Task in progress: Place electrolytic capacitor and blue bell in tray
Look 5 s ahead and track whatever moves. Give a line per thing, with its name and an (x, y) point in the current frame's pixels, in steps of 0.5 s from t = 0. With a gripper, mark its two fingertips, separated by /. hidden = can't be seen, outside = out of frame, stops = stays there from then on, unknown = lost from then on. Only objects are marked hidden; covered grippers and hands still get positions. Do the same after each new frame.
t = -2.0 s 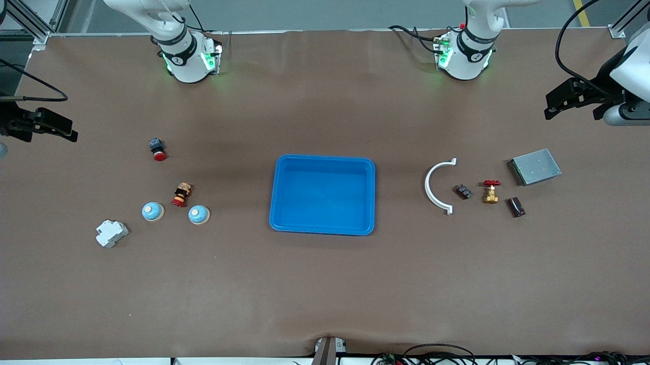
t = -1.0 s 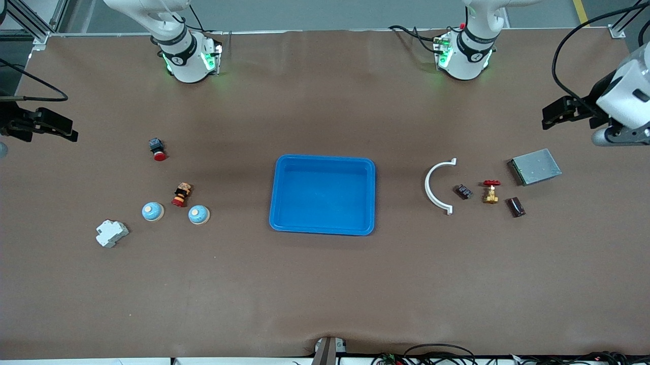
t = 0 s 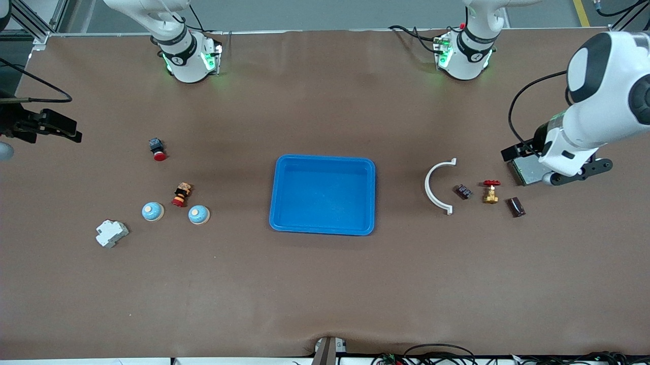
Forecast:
small black electronic component: (463, 192) (463, 192) (463, 192) (463, 192) (463, 192) (463, 192) (463, 192) (463, 193) (462, 195) (452, 197) (414, 194)
robot's left gripper: (506, 157)/(539, 147) (488, 168)/(517, 157) (482, 179)/(506, 166) (473, 192)/(490, 180) (466, 195)/(479, 183) (460, 195)/(470, 186) (460, 194)/(466, 189) (461, 199)/(468, 193) (458, 199)/(464, 193) (453, 203)/(459, 196) (412, 195)/(417, 187)
robot's right gripper: (39, 140)/(81, 139) (52, 153)/(92, 152) (81, 161)/(120, 157) (120, 186)/(155, 181) (138, 195)/(171, 190) (155, 194)/(185, 188) (166, 199)/(195, 193) (179, 208)/(206, 199) (179, 220)/(204, 205) (183, 221)/(205, 204) (186, 222)/(208, 204)

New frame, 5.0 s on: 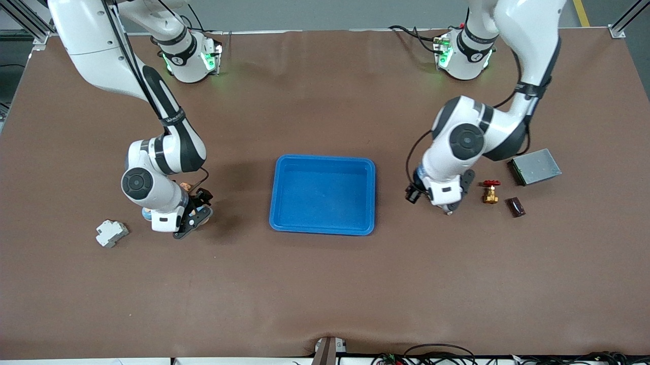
blue bell: (199, 214) (199, 214) (199, 214) (199, 214) (201, 211) (221, 197) (259, 183) (283, 176) (292, 174) (295, 177) hidden
small black electronic component: (413, 194) (375, 192) (353, 189) (354, 189) (357, 184) stops
robot's left gripper: (411, 195)/(416, 187) (372, 191)/(375, 182) (353, 186)/(355, 177) (352, 191)/(358, 173) (368, 211)/(374, 184) (414, 216)/(428, 191) (465, 215)/(485, 195) (494, 212)/(515, 198) (498, 213)/(518, 201) (507, 209)/(526, 200) (510, 203)/(527, 196)
robot's right gripper: (187, 222)/(208, 204) (188, 220)/(209, 203) (192, 218)/(208, 205) (193, 218)/(207, 206) (190, 213)/(205, 201) (209, 196)/(227, 188) (249, 177)/(268, 172) (270, 170)/(289, 166) (281, 168)/(300, 165) (284, 175)/(302, 172) (288, 175)/(306, 172)

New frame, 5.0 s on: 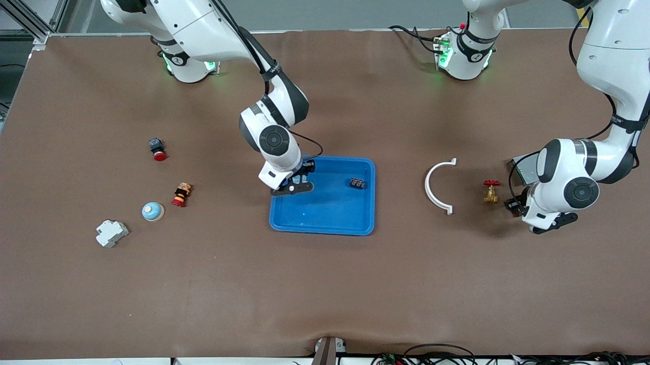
dark cylindrical electrolytic capacitor: (516, 207) (510, 207) (493, 216) (448, 214) (404, 213) (370, 215) (354, 210) stops
robot's left gripper: (510, 202)/(526, 196) (505, 203)/(514, 200) (485, 212)/(493, 207) (440, 210)/(447, 203) (399, 211)/(404, 203) (364, 215)/(368, 206) (348, 207)/(351, 198) (341, 207)/(343, 198) (343, 214)/(348, 198) (354, 227)/(362, 201) (394, 237)/(401, 208)
robot's right gripper: (288, 175)/(306, 172) (290, 175)/(308, 172) (287, 176)/(312, 171) (268, 168)/(296, 162) (244, 166)/(273, 158) (200, 171)/(229, 159) (154, 185)/(181, 170) (147, 195)/(172, 178) (139, 197)/(161, 177) (143, 206)/(162, 185) (138, 222)/(156, 201)

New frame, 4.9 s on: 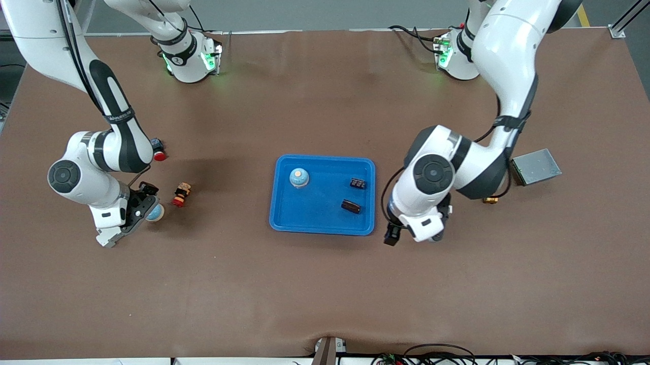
blue bell: (152, 211) (152, 211) (152, 211) (152, 211) (152, 210) (152, 207) (151, 205) (169, 198) (206, 189) (242, 186) (274, 189)
robot's left gripper: (388, 236)/(396, 207) (420, 237)/(434, 209) (461, 230)/(480, 201) (478, 217)/(504, 192) (506, 190)/(537, 169) (527, 150)/(565, 135) (548, 120)/(594, 115) (535, 121)/(580, 119) (538, 119)/(582, 115) (529, 129)/(571, 126) (529, 129)/(571, 126)
robot's right gripper: (137, 222)/(156, 200) (143, 221)/(160, 200) (145, 220)/(161, 199) (142, 220)/(159, 199) (146, 217)/(158, 203) (147, 217)/(158, 202) (142, 211)/(154, 196) (157, 200)/(173, 187) (194, 189)/(212, 180) (234, 177)/(254, 170) (264, 184)/(283, 180)

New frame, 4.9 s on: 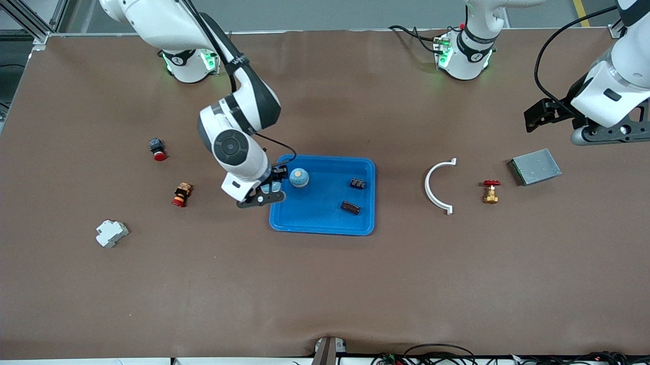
blue bell: (272, 189) (287, 196) (290, 200) stops
robot's right gripper: (261, 183)/(280, 179) (280, 188)/(299, 185) (281, 194)/(300, 192) (283, 198)/(301, 196) (283, 201)/(301, 198) (283, 201)/(303, 199) (282, 201)/(309, 197) (270, 186)/(299, 182) (216, 172)/(250, 171) (134, 161)/(170, 165) (86, 159)/(122, 161)

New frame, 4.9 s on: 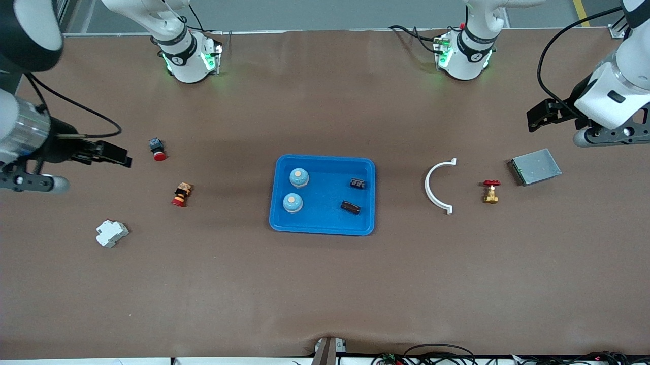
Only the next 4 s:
robot's left gripper: (531, 129)/(574, 126) (537, 131)/(580, 128) (548, 128)/(592, 125) (542, 118)/(585, 115) (539, 112)/(582, 109) (540, 117)/(583, 114) (544, 114)/(588, 111) (542, 113)/(586, 110) (539, 111)/(583, 109)
robot's right gripper: (92, 161)/(128, 163) (60, 149)/(98, 153) (49, 147)/(88, 150) (54, 147)/(93, 150) (43, 147)/(83, 151) stops

